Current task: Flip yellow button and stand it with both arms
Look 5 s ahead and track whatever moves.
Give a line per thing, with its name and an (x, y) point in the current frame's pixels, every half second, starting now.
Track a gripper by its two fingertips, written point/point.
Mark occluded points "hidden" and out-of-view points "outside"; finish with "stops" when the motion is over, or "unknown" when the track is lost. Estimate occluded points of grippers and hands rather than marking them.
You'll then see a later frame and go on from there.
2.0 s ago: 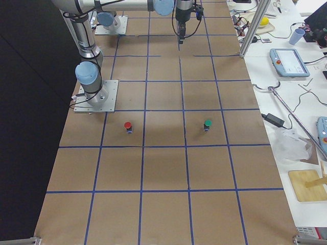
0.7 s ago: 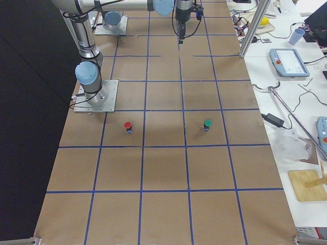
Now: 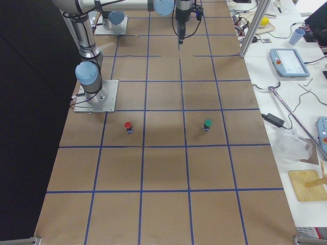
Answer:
robot's left gripper: outside outside/(169, 0) outside/(168, 2) outside/(168, 3) (174, 4)/(169, 7) (173, 5)/(169, 7) (174, 5)/(172, 7) (180, 2)/(178, 3) outside outside outside
robot's right gripper: (180, 34)/(180, 43) (180, 34)/(181, 44) (180, 34)/(180, 44) (180, 34)/(180, 44) (181, 34)/(181, 44) (181, 34)/(181, 44) (181, 34)/(181, 44) (181, 34)/(181, 44) (181, 34)/(181, 44) (183, 36)/(183, 46) (186, 37)/(183, 52)

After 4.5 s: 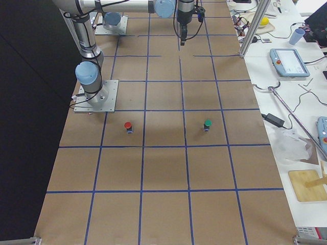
robot's right gripper: (183, 36)/(183, 46) (186, 37)/(183, 52) (183, 22)/(175, 38) outside/(176, 10) outside outside outside outside outside outside (172, 15)/(171, 22)

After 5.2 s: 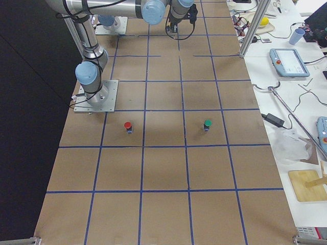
yellow push button: (174, 29) (172, 64) (170, 98) (168, 110) (166, 122) (165, 129) stops
robot's left gripper: outside outside (197, 5)/(202, 0) outside/(198, 3) outside/(196, 3) outside/(194, 1) outside/(193, 0) outside outside outside outside
robot's right gripper: (170, 27)/(171, 34) (174, 63)/(178, 68) (168, 96)/(174, 99) (165, 115)/(171, 118) (164, 124)/(170, 125) (161, 127)/(168, 129) (161, 121)/(176, 127) (174, 93)/(187, 104) (185, 56)/(195, 68) (184, 36)/(188, 47) (182, 30)/(182, 40)

